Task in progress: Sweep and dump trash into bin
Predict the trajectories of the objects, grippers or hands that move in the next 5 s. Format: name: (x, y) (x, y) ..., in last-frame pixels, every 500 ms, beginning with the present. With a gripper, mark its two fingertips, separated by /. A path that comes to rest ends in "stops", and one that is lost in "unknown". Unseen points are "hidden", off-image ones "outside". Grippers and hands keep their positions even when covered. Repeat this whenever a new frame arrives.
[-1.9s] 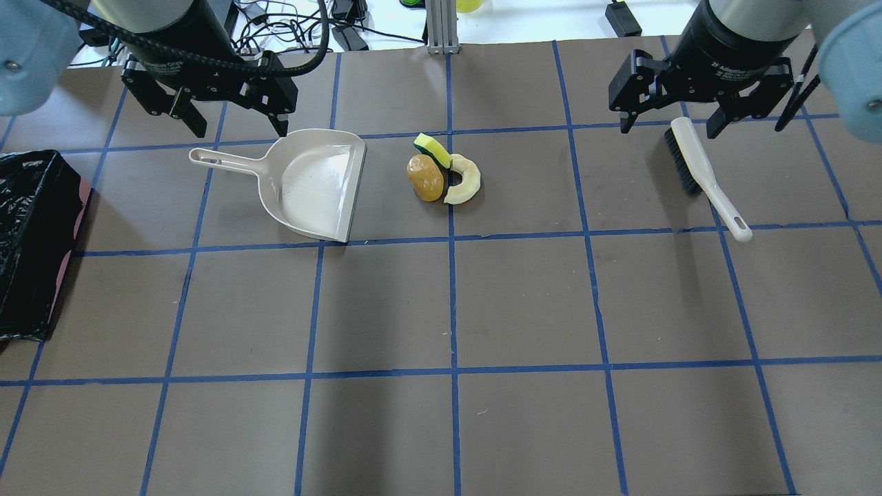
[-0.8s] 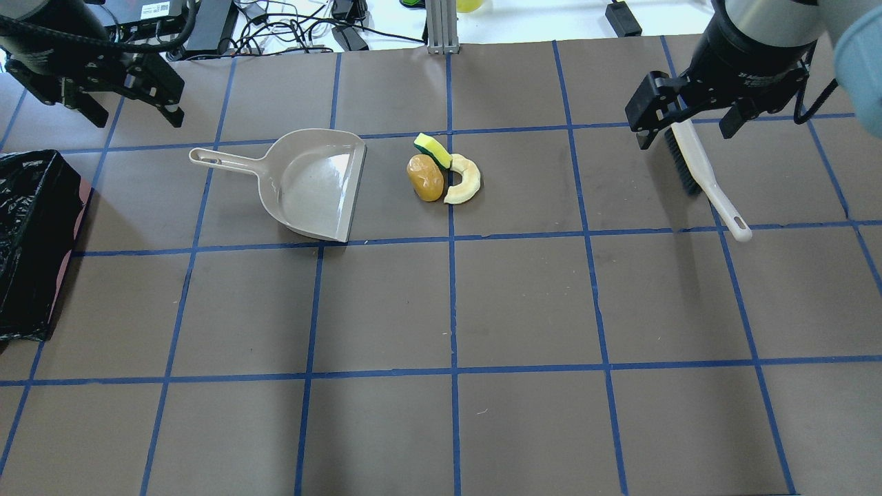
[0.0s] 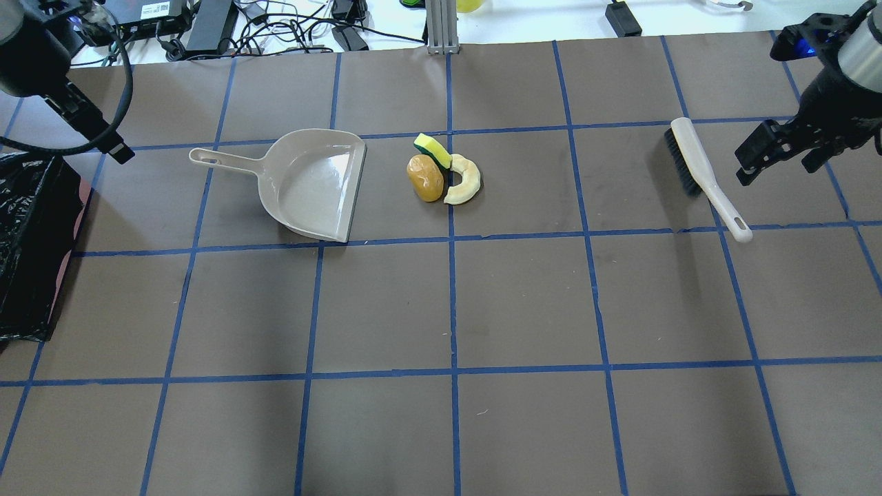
white hand brush with black bristles: (703, 174) (703, 174) (703, 174) (703, 174) (703, 174) (703, 174) (702, 170) (689, 162) (641, 156) (575, 161) (524, 175)
robot's left gripper: (96, 124)/(130, 158) (146, 116)/(157, 160) (172, 107)/(174, 152) (191, 110)/(188, 154) (215, 116)/(205, 159) (216, 126)/(206, 167) (216, 132)/(208, 172) (221, 139)/(215, 178) (229, 150)/(223, 185) (231, 163)/(229, 178) (232, 164)/(229, 177)
robot's right gripper: (741, 179)/(803, 168) (727, 179)/(781, 169) (711, 203)/(760, 195) (713, 217)/(760, 209) (709, 221)/(751, 214) (711, 223)/(746, 216) (720, 221)/(734, 219) (707, 213)/(721, 211) (648, 203)/(663, 202) (575, 206)/(590, 206) (515, 224)/(530, 225)

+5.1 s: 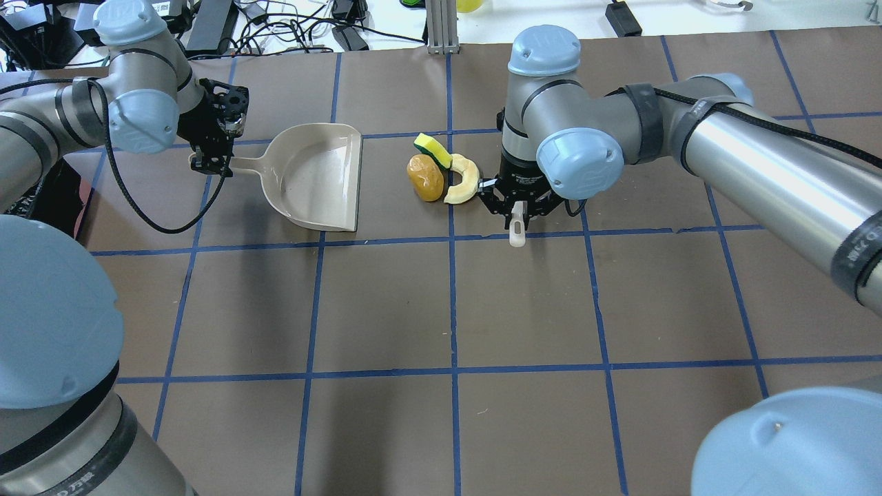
white hand brush with black bristles: (514, 178) (490, 189) (457, 192) (410, 191) (363, 189) (331, 195) (317, 199) (338, 189) (359, 179) (376, 169) (378, 158)
orange-brown bread roll: (425, 178) (425, 178) (410, 177) (376, 172) (326, 168) (299, 154) hidden hidden hidden (302, 150) (302, 150)
yellow-green sponge: (433, 150) (433, 150) (416, 143) (383, 140) hidden (365, 134) (349, 135) hidden hidden hidden hidden
pale curved croissant: (463, 179) (461, 178) hidden hidden hidden hidden hidden hidden hidden (314, 173) (315, 173)
robot's right gripper: (508, 227)/(522, 228) (484, 237)/(499, 238) (449, 242)/(463, 245) (403, 237)/(417, 240) (350, 235)/(364, 239) (313, 240)/(326, 244) (289, 244)/(303, 250) (274, 240)/(287, 247) (329, 231)/(343, 236) (373, 213)/(387, 215) (379, 199)/(393, 200)

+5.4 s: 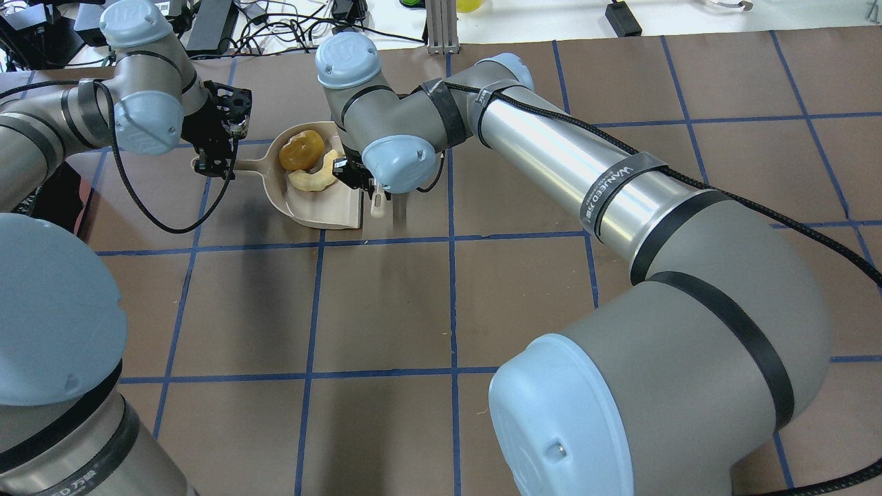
beige dustpan: (298, 175) (298, 175) (298, 175) (298, 175) (297, 169) (245, 153) (157, 133) (50, 139) (3, 181) hidden hidden
white hand brush with black bristles: (379, 150) (367, 156) (348, 164) (340, 159) (381, 143) (473, 134) (586, 133) (672, 136) (704, 146) (702, 156) (704, 158)
orange-brown bread roll: (302, 150) (301, 150) (299, 152) (299, 152) (297, 146) (246, 132) (158, 113) (46, 118) hidden hidden hidden
yellow-green sponge: hidden hidden hidden hidden (339, 136) (291, 123) (207, 101) (99, 107) (2, 167) hidden hidden
pale curved croissant: (316, 172) (314, 172) (310, 174) (310, 174) (312, 168) (263, 154) (177, 136) (64, 144) hidden hidden hidden
robot's left gripper: (233, 166)/(231, 180) (233, 166)/(231, 180) (232, 164)/(230, 178) (232, 164)/(230, 178) (232, 162)/(230, 176) (209, 150)/(208, 164) (116, 126)/(115, 140) outside outside outside outside
robot's right gripper: (374, 197)/(388, 197) (362, 203)/(375, 204) (338, 210)/(352, 212) (326, 205)/(340, 208) (362, 197)/(376, 200) (473, 176)/(488, 178) (596, 172)/(612, 173) (678, 184)/(694, 184) (714, 195)/(729, 194) (712, 205)/(726, 203) (711, 206)/(726, 205)

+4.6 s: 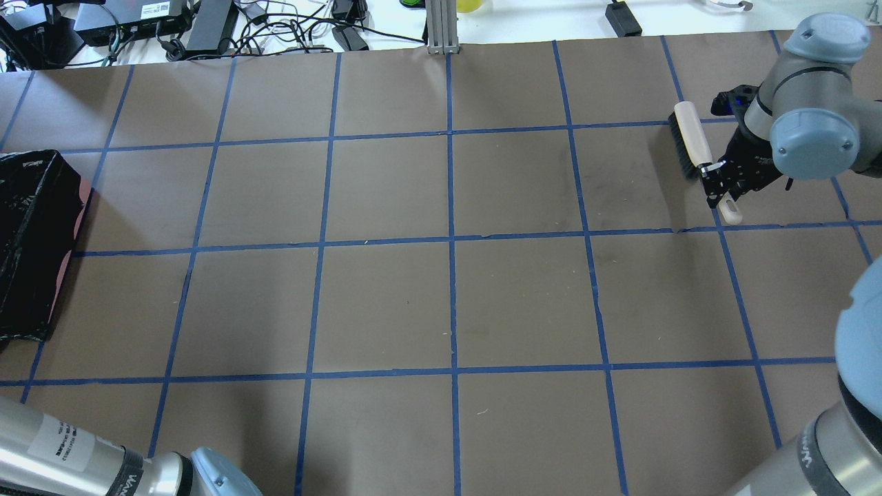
beige dustpan: hidden hidden hidden hidden (1, 172) (9, 148) (114, 121) (189, 123) (248, 140) (283, 151) (287, 154)
robot's left gripper: outside outside outside outside outside outside (20, 92)/(11, 108) (151, 110)/(146, 123) (207, 130)/(202, 143) (220, 135)/(214, 148) (223, 138)/(218, 151)
robot's right gripper: (711, 205)/(726, 204) (712, 206)/(726, 205) (712, 208)/(727, 207) (709, 216)/(723, 215) (702, 211)/(740, 208) (718, 175)/(776, 172) (718, 129)/(785, 128) (693, 125)/(763, 123) (655, 134)/(724, 127) (629, 142)/(698, 131) (632, 136)/(704, 125)

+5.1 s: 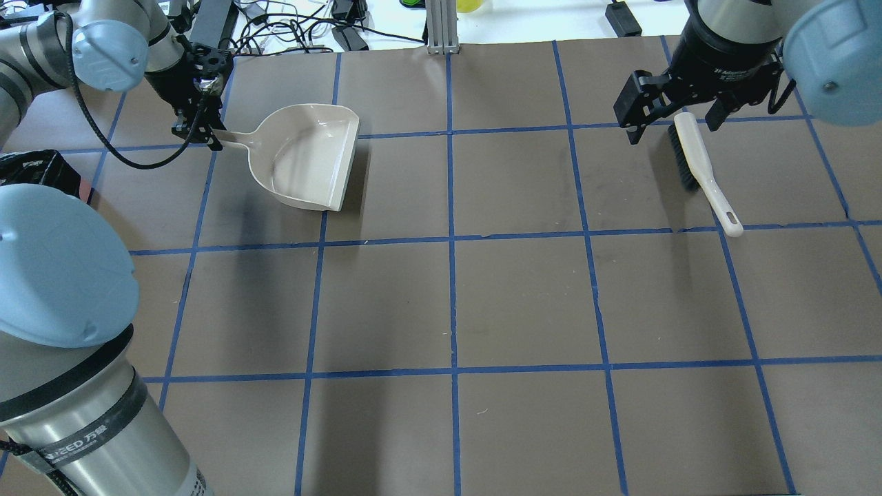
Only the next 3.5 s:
beige dustpan: (288, 154) (297, 161) (303, 167) stops
robot's left gripper: (224, 138)/(219, 151) (236, 141)/(231, 153) (237, 126)/(227, 156) (215, 97)/(210, 131) (187, 81)/(201, 117) (178, 117)/(224, 140) (167, 172)/(233, 175) (164, 180)/(235, 176)
robot's right gripper: (633, 138)/(705, 127) (622, 142)/(695, 140) (623, 144)/(697, 142) (623, 145)/(697, 143) (626, 143)/(701, 140) (626, 142)/(701, 139) (625, 144)/(700, 142) (626, 158)/(701, 156)

